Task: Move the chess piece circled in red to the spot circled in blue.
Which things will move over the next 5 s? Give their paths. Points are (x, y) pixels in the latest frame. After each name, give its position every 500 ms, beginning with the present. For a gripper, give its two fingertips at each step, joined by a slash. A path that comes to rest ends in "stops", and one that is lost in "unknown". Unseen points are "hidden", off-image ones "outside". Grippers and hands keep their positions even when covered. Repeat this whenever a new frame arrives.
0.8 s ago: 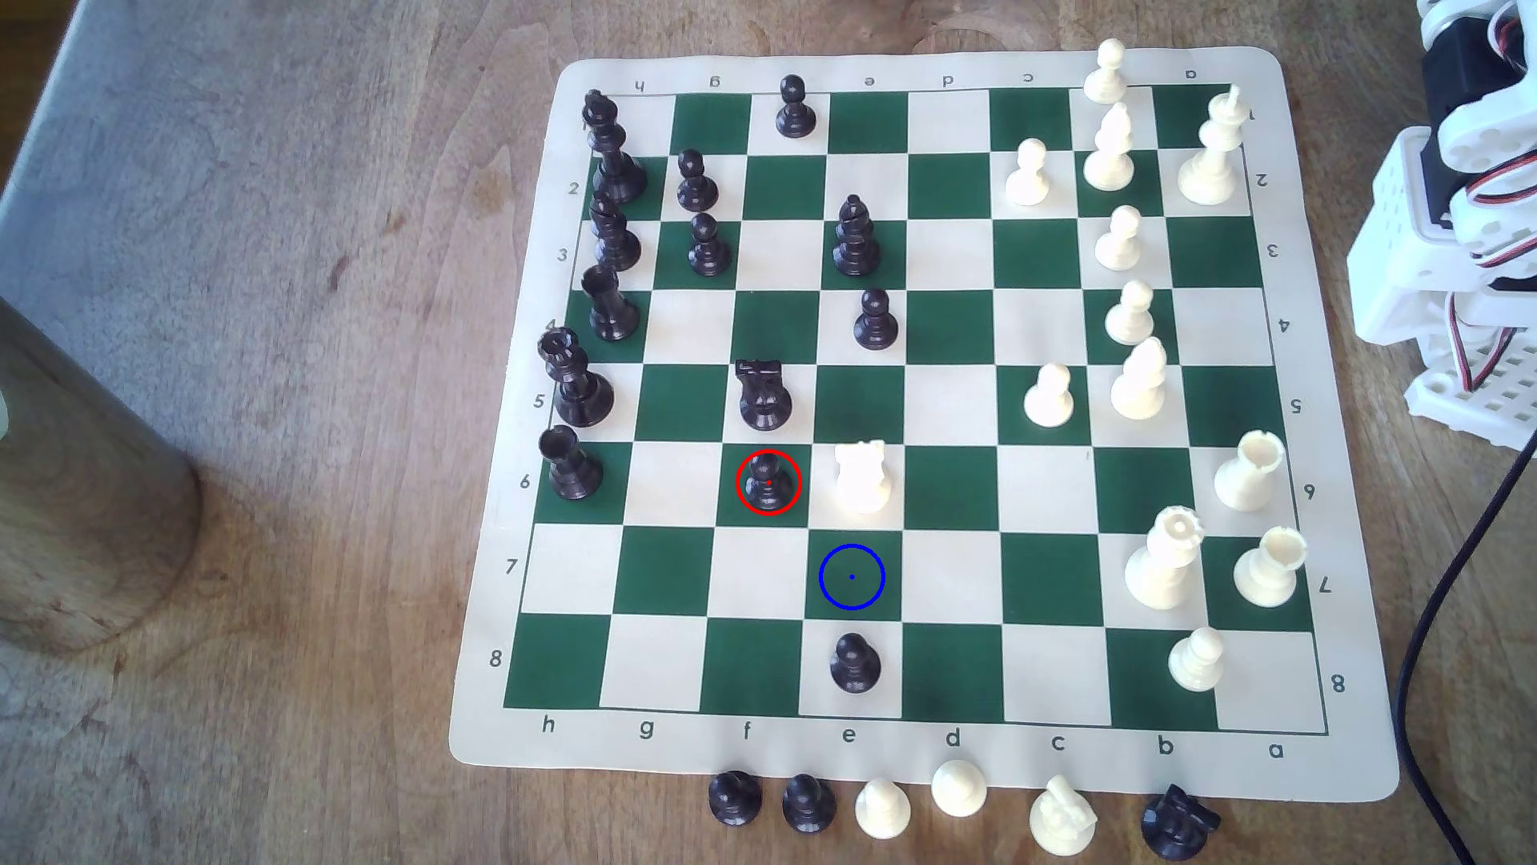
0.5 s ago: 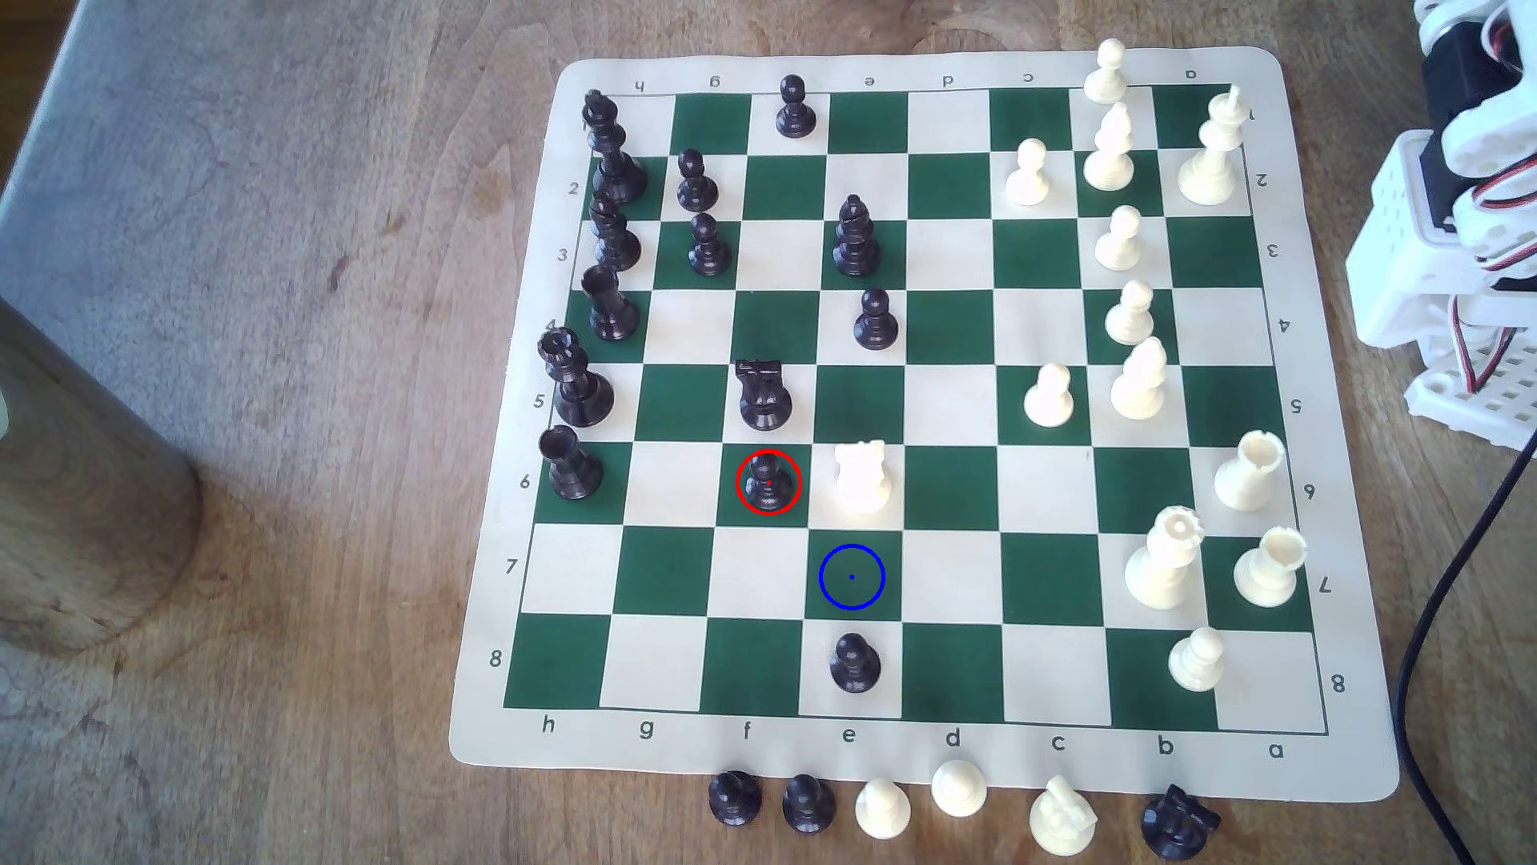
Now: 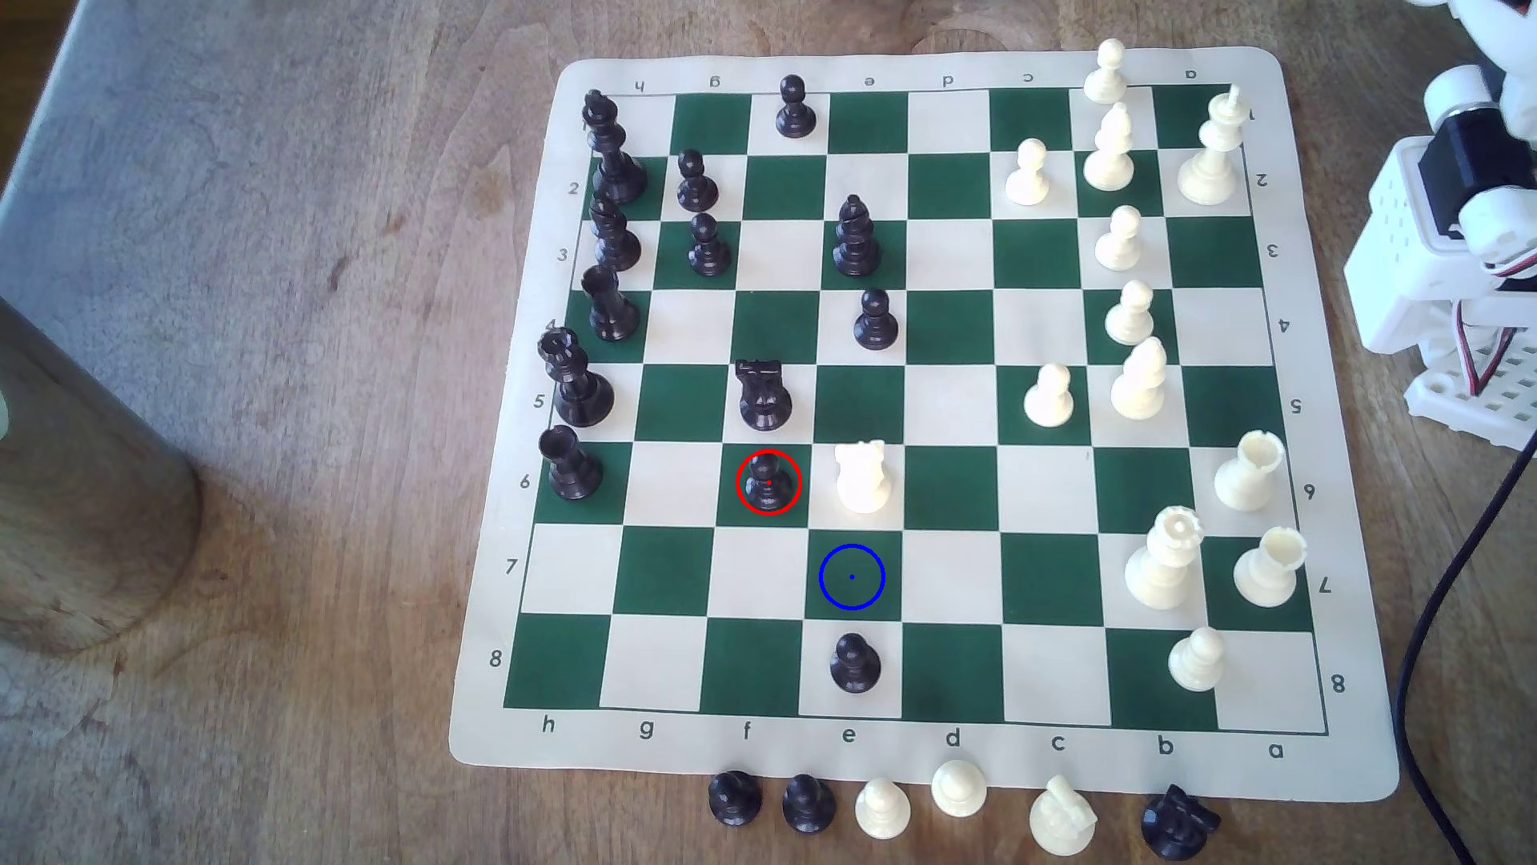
gripper: outside outside (1029, 292)/(1038, 308) (900, 412)/(905, 426) (780, 413)/(779, 426) (777, 454)/(772, 492) (783, 463)/(778, 505) (779, 459)/(775, 500) (750, 457)/(744, 498) (752, 460)/(750, 474) (709, 432)/(707, 446)

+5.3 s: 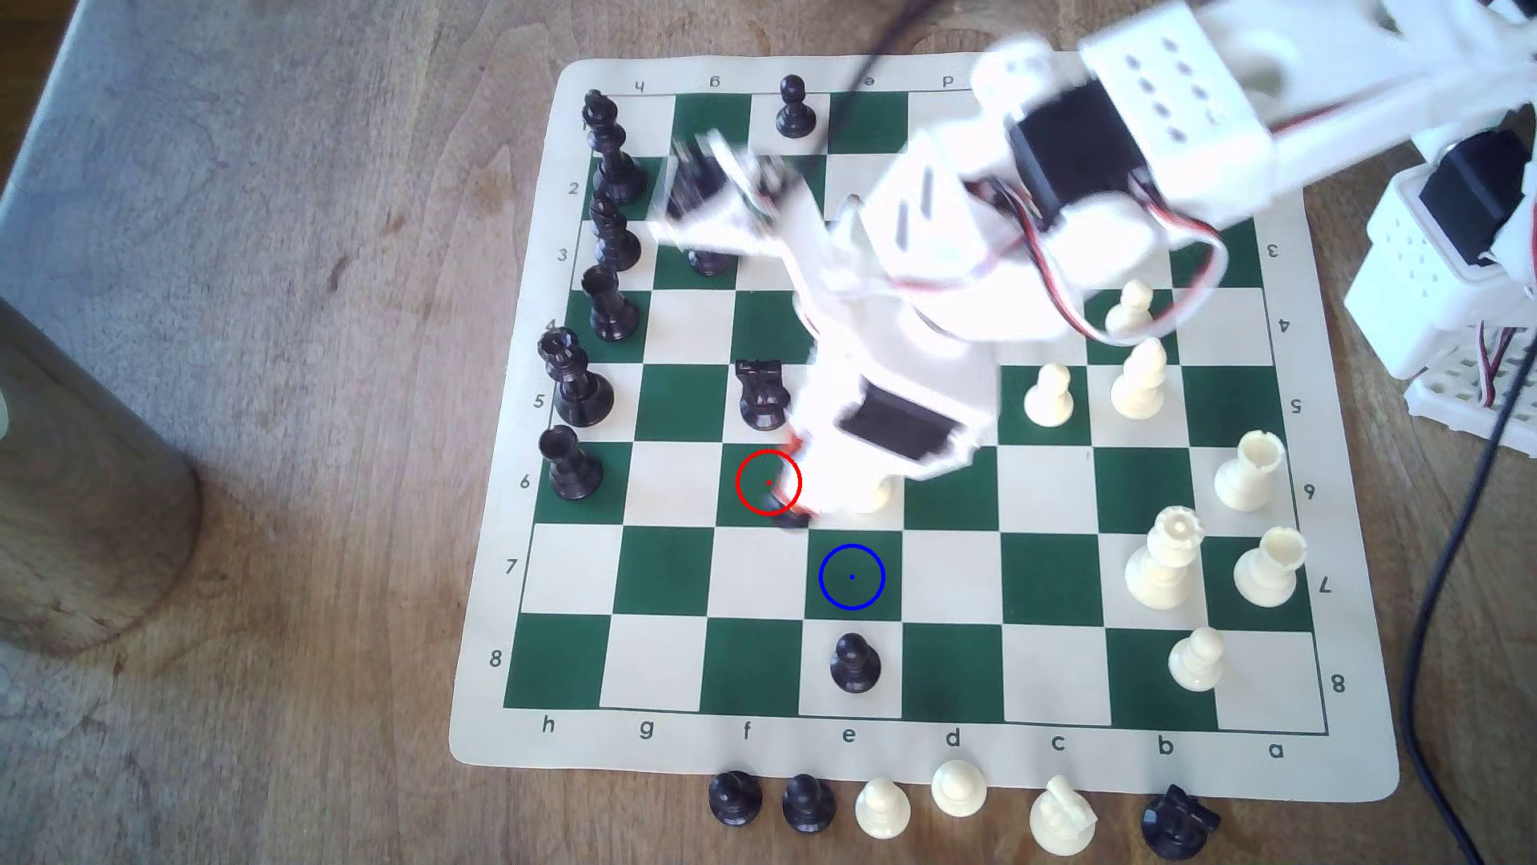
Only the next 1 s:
black pawn: (795, 500) (818, 530) (841, 560)
gripper: (766, 464)/(766, 479) (819, 522)/(820, 537) (825, 549)/(827, 564)

